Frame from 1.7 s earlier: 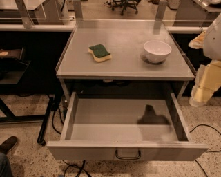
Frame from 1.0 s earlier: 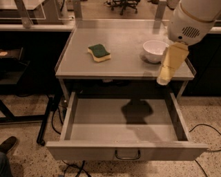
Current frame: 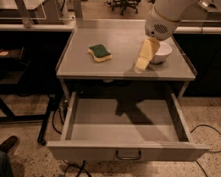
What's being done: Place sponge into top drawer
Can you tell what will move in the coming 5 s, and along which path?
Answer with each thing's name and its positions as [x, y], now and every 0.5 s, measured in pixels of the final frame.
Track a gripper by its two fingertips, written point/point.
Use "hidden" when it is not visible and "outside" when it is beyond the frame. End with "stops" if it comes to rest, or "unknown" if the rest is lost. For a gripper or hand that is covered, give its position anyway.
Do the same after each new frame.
robot gripper with yellow fingers: [138, 71]/[147, 32] [133, 68]/[142, 31] [124, 63]/[134, 29] [116, 58]/[127, 28] [108, 55]/[120, 27] [102, 54]/[115, 28] [99, 55]/[115, 30] [90, 54]/[108, 32] [90, 56]/[109, 35] [91, 57]/[110, 38] [94, 58]/[107, 44]

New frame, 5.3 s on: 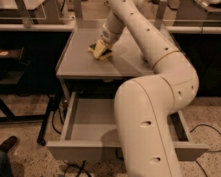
green and yellow sponge: [100, 52] [101, 49] [102, 47] [102, 46] [100, 47] [100, 49] [99, 60] [102, 65] [108, 79] [107, 82] [104, 94]
robot gripper with yellow fingers: [96, 57]/[104, 48] [98, 54]/[105, 45] [98, 53]/[105, 44] [99, 53]/[105, 43] [98, 54]/[104, 43] [98, 57]/[104, 45] [97, 69]/[102, 57] [100, 73]/[105, 61] [105, 88]/[110, 74] [104, 91]/[110, 77] [100, 102]/[107, 89]

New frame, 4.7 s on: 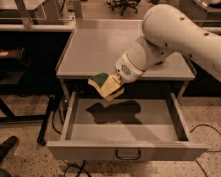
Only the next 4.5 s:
green and yellow sponge: [106, 86] [103, 97] [104, 105] [107, 111] [110, 117] [108, 119] [106, 121] [104, 122] stops
robot gripper with yellow fingers: [103, 95]/[108, 81] [99, 105]/[106, 92] [100, 112]/[106, 100] [102, 117]/[108, 105] [105, 122]/[110, 111] [102, 124]/[108, 113] [99, 126]/[106, 116] [97, 128]/[104, 118] [97, 128]/[105, 117] [96, 128]/[105, 116]

